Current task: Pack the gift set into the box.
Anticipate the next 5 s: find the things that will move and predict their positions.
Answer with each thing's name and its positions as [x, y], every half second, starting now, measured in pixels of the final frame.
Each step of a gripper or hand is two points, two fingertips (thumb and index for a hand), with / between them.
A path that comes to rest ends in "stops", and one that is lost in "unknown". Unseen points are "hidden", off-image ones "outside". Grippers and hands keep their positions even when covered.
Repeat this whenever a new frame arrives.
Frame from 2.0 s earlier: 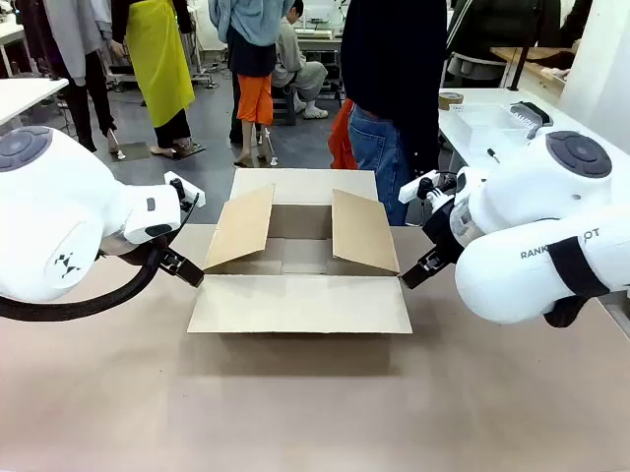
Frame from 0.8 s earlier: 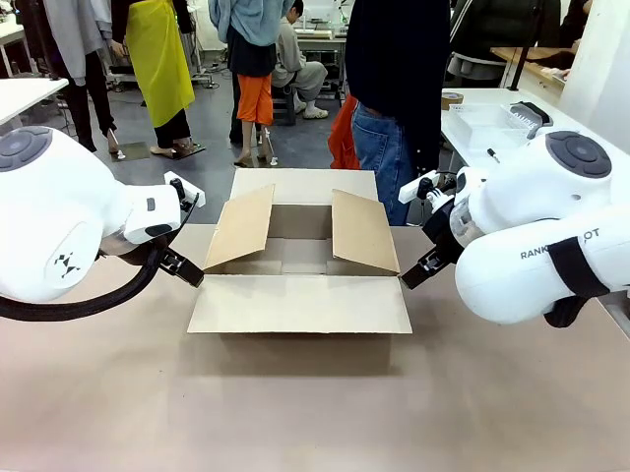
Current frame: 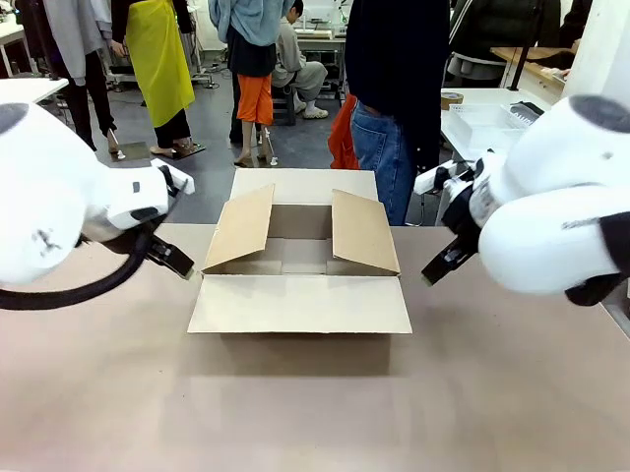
hand on the left: outside [445, 178]/[437, 186] [495, 132]/[489, 142] [513, 126]/[517, 133] [516, 110]/[516, 119] outside outside outside outside outside outside
robot's left gripper: [189, 276]/[153, 256] [103, 212]/[71, 213] outside outside [40, 179]/[43, 207] [209, 181]/[184, 190] [209, 180]/[184, 189] [275, 204]/[235, 204] [289, 193]/[245, 196] [278, 208]/[232, 204] [276, 223]/[231, 215]
robot's right gripper: [460, 258]/[426, 282] [543, 224]/[505, 215] outside outside outside/[620, 166] [444, 217]/[399, 211] [440, 219]/[395, 214] [397, 242]/[354, 257] [403, 239]/[360, 254] stops

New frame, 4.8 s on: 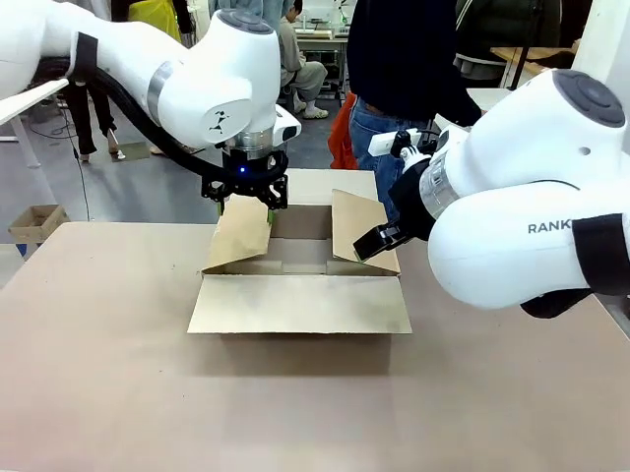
robot's left gripper: [271, 220]/[225, 212] [280, 225]/[236, 217] [277, 235]/[234, 226] [260, 227]/[216, 213] [246, 209]/[201, 195] [214, 188]/[166, 181] [196, 204]/[150, 212] [184, 216]/[141, 231] [180, 213]/[136, 226] stops
robot's right gripper: [402, 240]/[359, 255] [402, 240]/[359, 255] [402, 240]/[359, 255] [402, 240]/[359, 255] [402, 240]/[359, 256] [402, 240]/[359, 256] [402, 241]/[359, 256] [402, 241]/[359, 256] [395, 240]/[352, 257] [367, 219]/[323, 234] [363, 215]/[319, 228]

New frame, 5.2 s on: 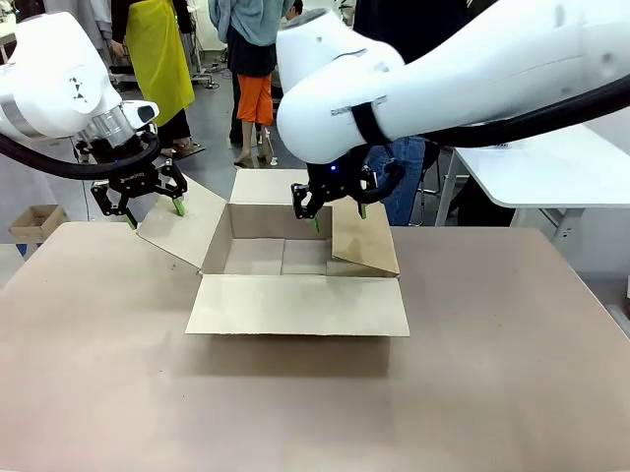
white plastic basket: [489, 126] hidden [486, 125] [482, 124] hidden [422, 127] [413, 130] [403, 133] [369, 136] [315, 160] [297, 237]
grey zippered pouch: hidden hidden hidden [489, 114] hidden hidden hidden [408, 130] [369, 132] [314, 154] [296, 231]
small white case: hidden hidden hidden hidden hidden [413, 113] [398, 115] [382, 117] [350, 117] [303, 135] [285, 208]
hand on the left: outside outside outside [492, 115]/[486, 128] [448, 105]/[448, 120] [407, 114]/[413, 129] [384, 112]/[387, 131] [361, 110]/[360, 132] [319, 110]/[309, 132] [264, 128]/[239, 139] [251, 198]/[218, 216]
hand on the right: outside outside outside outside [454, 89]/[464, 93] [432, 101]/[444, 108] [429, 103]/[442, 113] [426, 106]/[440, 117] [415, 110]/[427, 126] [384, 132]/[393, 153] [368, 195]/[379, 220]
robot's right gripper: [362, 218]/[318, 229] [381, 218]/[340, 230] [415, 191]/[369, 204] [464, 201]/[413, 203] [479, 214]/[430, 211] stops

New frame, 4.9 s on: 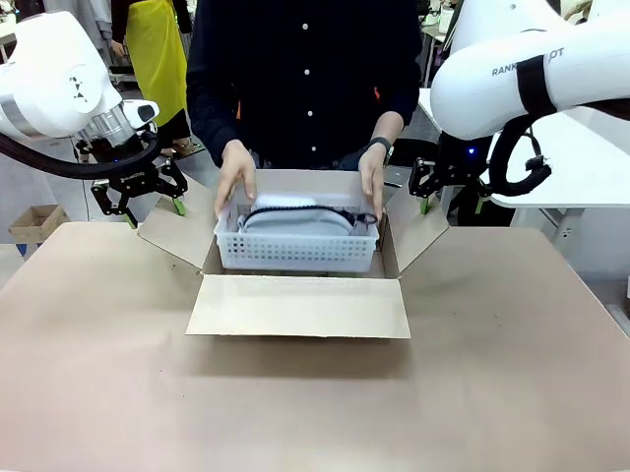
brown cardboard box: [302, 260] [302, 260] [302, 260] [302, 260] [302, 260] [302, 260] [302, 260] [302, 260] [302, 260] [302, 260] [305, 272]
white plastic basket: [297, 236] [298, 242] [299, 248] [299, 254] [299, 254] [299, 254] [299, 254] [299, 254] [299, 254] hidden hidden
grey zippered pouch: [296, 229] [297, 239] [298, 249] [299, 260] [299, 260] [299, 260] [299, 260] [299, 260] [299, 260] hidden hidden
small white case: [285, 206] [285, 215] [286, 224] [286, 232] [286, 232] [286, 232] [286, 232] hidden hidden hidden hidden
hand on the left: [251, 198]/[218, 216] outside outside outside outside outside [212, 194]/[201, 190] [190, 233]/[196, 236] [167, 271]/[191, 283] [247, 249]/[230, 287] [238, 236]/[214, 262]
hand on the right: [368, 195]/[379, 220] outside outside outside outside [380, 205]/[388, 216] [379, 205]/[387, 221] [375, 209]/[390, 225] [371, 213]/[392, 228] [370, 213]/[380, 216] [341, 223]/[354, 226]
robot's left gripper: [181, 213]/[137, 225] [181, 213]/[137, 225] [181, 206]/[138, 222] [82, 153]/[74, 199] [62, 151]/[70, 202] [56, 145]/[62, 197] stops
robot's right gripper: [475, 211]/[426, 210] [475, 211]/[426, 210] [473, 207]/[424, 202] [538, 193]/[515, 150] [551, 223]/[546, 171] [551, 211]/[545, 158] stops

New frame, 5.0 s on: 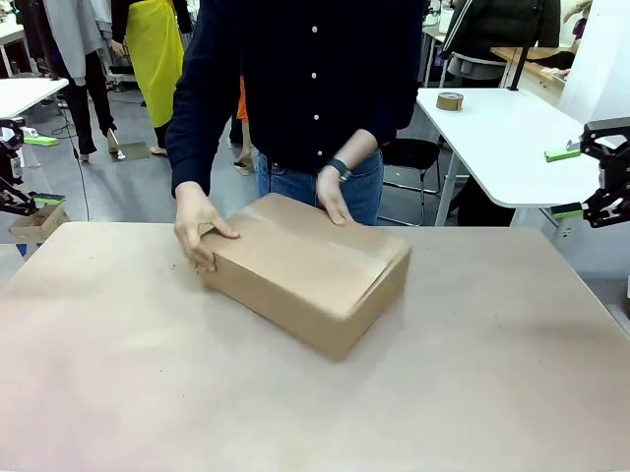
brown cardboard box: [305, 272] [301, 285] stops
hand on the left: [238, 236]/[214, 262] [268, 216]/[223, 212] [268, 216]/[225, 212] [268, 216]/[225, 213] [267, 215]/[224, 213] [267, 215]/[224, 213] [266, 215]/[228, 213] stops
hand on the right: [341, 223]/[354, 226] [354, 261]/[375, 283] [349, 235]/[368, 256] [346, 223]/[365, 244] [345, 222]/[365, 242] [345, 222]/[365, 242] [345, 221]/[365, 241] [344, 214]/[363, 235] stops
robot's left gripper: [56, 147]/[63, 199] [56, 147]/[63, 199] [56, 147]/[63, 199] [175, 166]/[189, 207] [169, 197]/[198, 197] [166, 204]/[195, 197] [233, 222]/[246, 207] [280, 262]/[285, 231] [274, 268]/[280, 237] [259, 263]/[262, 234] [261, 262]/[263, 234]
robot's right gripper: [552, 212]/[546, 159] [552, 212]/[546, 159] [549, 212]/[542, 159] [404, 224]/[385, 201] [394, 209]/[408, 212] [401, 196]/[427, 201] [356, 220]/[383, 241] [329, 235]/[351, 258] [320, 233]/[335, 260] [323, 233]/[333, 260] [330, 235]/[340, 262]

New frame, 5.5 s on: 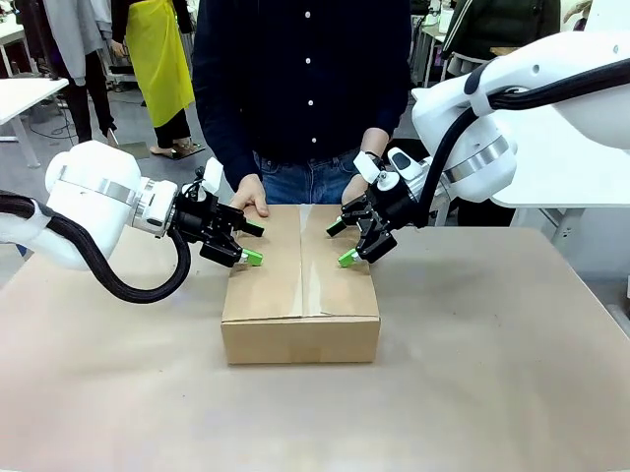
brown tape roll: hidden hidden hidden hidden hidden [436, 72] [376, 100] [317, 128] [311, 149] [307, 165] [304, 168]
hand on the left: [266, 215]/[228, 209] [285, 204]/[270, 209] outside outside outside [440, 67]/[445, 68] [367, 70]/[361, 74] [293, 73]/[277, 81] [301, 236]/[283, 240] [307, 337]/[292, 341] [308, 342]/[300, 350]
hand on the right: [345, 211]/[362, 232] [342, 204]/[354, 211] [360, 191]/[366, 202] [420, 148]/[413, 157] outside [429, 66]/[443, 66] [375, 82]/[384, 93] [321, 98]/[326, 120] [310, 130]/[322, 153] [303, 152]/[319, 175] [302, 157]/[318, 179]

